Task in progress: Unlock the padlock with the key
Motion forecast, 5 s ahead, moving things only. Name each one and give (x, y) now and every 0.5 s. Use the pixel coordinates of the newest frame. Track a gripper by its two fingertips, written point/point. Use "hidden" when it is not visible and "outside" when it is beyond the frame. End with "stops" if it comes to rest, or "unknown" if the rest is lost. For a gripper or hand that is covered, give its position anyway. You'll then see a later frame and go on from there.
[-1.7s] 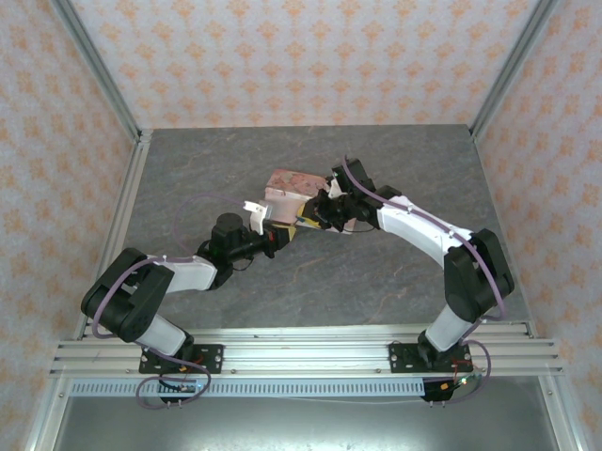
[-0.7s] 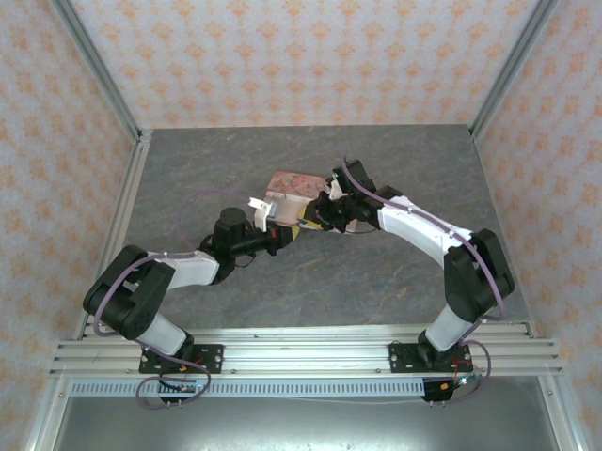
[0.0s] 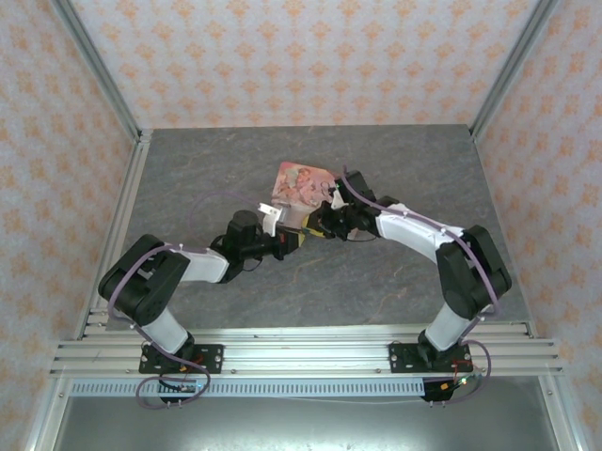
robot's left gripper: (303, 237)/(303, 237) (308, 244)/(308, 244) (312, 254)/(312, 254) (305, 257)/(305, 257) (284, 241)/(287, 242) (268, 233)/(274, 233) (267, 232)/(273, 232) (268, 233)/(274, 233) (269, 234)/(275, 234) (269, 236)/(276, 237) (273, 228)/(280, 230)
robot's right gripper: (306, 227)/(309, 229) (309, 233)/(312, 234) (304, 233)/(305, 234) (308, 236)/(312, 238) (306, 241)/(320, 244) (294, 230)/(311, 233) (291, 220)/(307, 223) (298, 217)/(312, 221) (301, 216)/(308, 218) (300, 217)/(305, 218) (294, 219)/(300, 221)

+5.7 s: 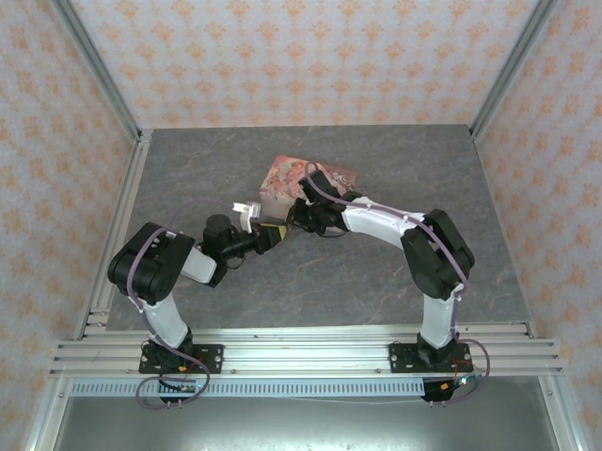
robot's right gripper: (290, 220)/(295, 222) (290, 220)/(294, 223) (289, 220)/(294, 223) (288, 219)/(293, 222) (287, 218)/(292, 221) (290, 223)/(295, 225) (285, 224)/(297, 230) (291, 224)/(304, 232) (287, 222)/(301, 230) (292, 221)/(301, 227) (296, 224)/(296, 224)

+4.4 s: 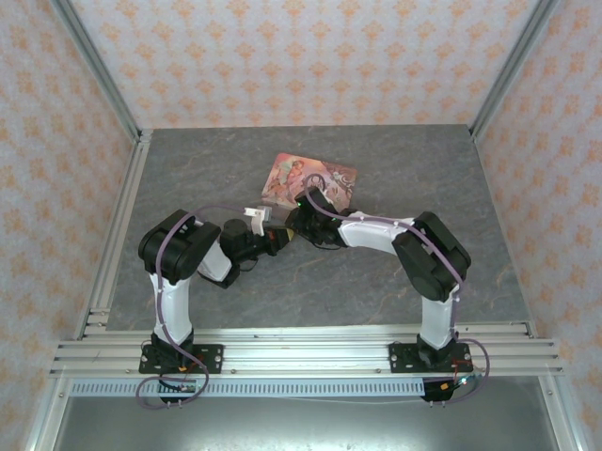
robot's right gripper: (291, 221)/(302, 228) (296, 224)/(296, 224) (295, 227)/(296, 228) (292, 227)/(303, 233) (295, 222)/(308, 231) (294, 223)/(308, 231) (303, 221)/(316, 231) (301, 224)/(311, 233) (304, 222)/(313, 229) (306, 235)/(317, 242) (298, 228)/(307, 238)

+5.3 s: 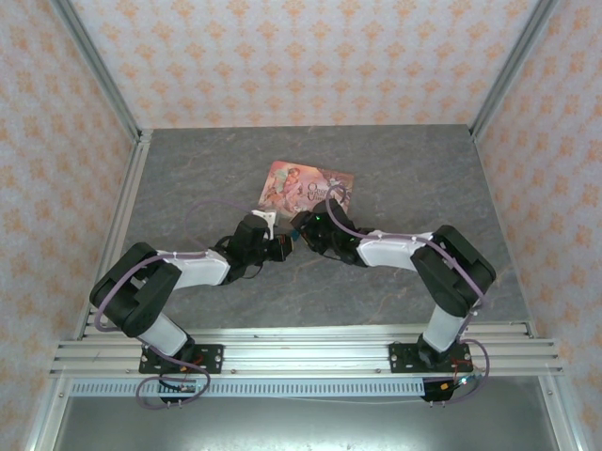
pink illustrated box: (305, 198) (305, 198) (306, 198) (306, 198) (307, 198) (309, 197) (309, 197) (314, 197) (316, 197) stops
small blue padlock: (294, 234) (294, 235) (295, 236) hidden hidden (296, 231) (297, 231) hidden (303, 230) (304, 231) (307, 235)
small key: (290, 240) (290, 241) hidden hidden hidden hidden hidden hidden (300, 237) stops
robot's left gripper: (292, 242)/(292, 242) (292, 242)/(292, 242) (293, 242)/(293, 242) (295, 242)/(295, 242) (296, 242)/(296, 242) (294, 240)/(294, 240) (295, 241)/(295, 241) (302, 243)/(302, 243) (301, 240)/(301, 240) (299, 243)/(304, 242) (292, 236)/(301, 235)
robot's right gripper: (294, 223)/(302, 233) (291, 221)/(300, 233) (292, 225)/(302, 237) (292, 225)/(302, 238) (291, 226)/(302, 238) (296, 232)/(299, 234) (299, 233)/(301, 235) (299, 232)/(310, 242) (304, 234)/(305, 234) (307, 237)/(307, 237) (312, 245)/(312, 245)

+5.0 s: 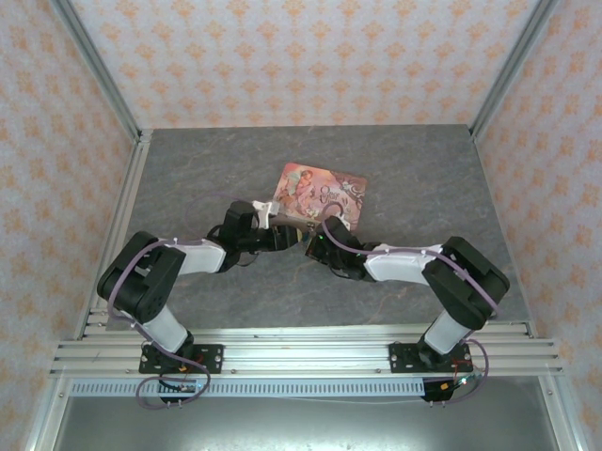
pink illustrated box: (318, 200) (318, 200) (319, 201) (319, 201) (319, 201) (319, 201) (317, 200) (310, 203) (300, 209) (289, 213) (278, 218)
robot's left gripper: (292, 236)/(301, 235) (290, 234)/(298, 233) (291, 240)/(301, 243) (295, 236)/(304, 239) (296, 240)/(306, 243) (302, 238)/(308, 240) (306, 238)/(307, 238) (293, 241)/(294, 241) (281, 245)/(281, 245) (267, 245)/(267, 245) (251, 245)/(251, 245)
robot's right gripper: (312, 245)/(313, 246) (321, 246)/(321, 246) (336, 237)/(336, 237) (350, 225)/(350, 225) (355, 221)/(356, 221) (354, 221)/(354, 221) (359, 214)/(360, 214) (346, 189)/(359, 193) (336, 184)/(352, 188) (333, 196)/(349, 200) (339, 206)/(355, 210)

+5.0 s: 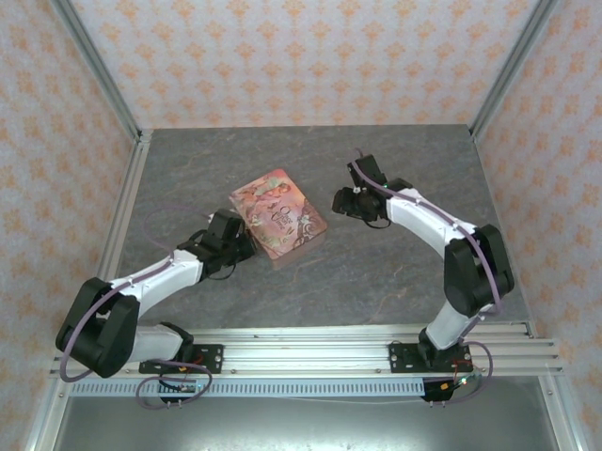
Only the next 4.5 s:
pink illustrated box: (278, 218) (278, 217) (286, 212) (304, 203) stops
small blue padlock: hidden hidden hidden hidden hidden hidden (269, 205) (264, 201) (262, 207) (285, 246)
robot's left gripper: (251, 245)/(251, 245) (243, 244)/(244, 243) (253, 233)/(253, 233) (287, 214)/(287, 214) (278, 215)/(278, 215) (273, 220)/(273, 220) (269, 217)/(269, 217) (265, 213)/(265, 213) (254, 213)/(254, 213) (294, 264)/(295, 264)
robot's right gripper: (339, 206)/(355, 210) (342, 208)/(358, 212) (350, 207)/(366, 212) (364, 202)/(380, 208) (365, 204)/(382, 210) (366, 206)/(382, 212) (366, 209)/(383, 214) (366, 208)/(383, 214) (367, 223)/(383, 228) (352, 248)/(366, 252)

